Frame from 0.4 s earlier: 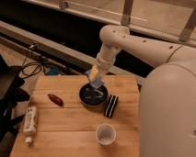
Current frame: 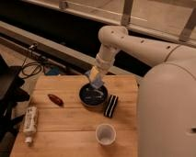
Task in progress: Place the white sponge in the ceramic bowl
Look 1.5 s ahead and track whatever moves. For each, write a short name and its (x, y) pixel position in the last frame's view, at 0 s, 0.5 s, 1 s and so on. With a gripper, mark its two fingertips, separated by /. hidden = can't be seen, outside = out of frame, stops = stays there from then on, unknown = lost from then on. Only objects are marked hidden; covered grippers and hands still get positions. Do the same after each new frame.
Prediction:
white sponge: (95, 79) (95, 79) (95, 82) (96, 89)
robot's right gripper: (97, 80)/(99, 79) (96, 81)/(100, 79) (89, 86)/(102, 81) (89, 86)/(102, 81)

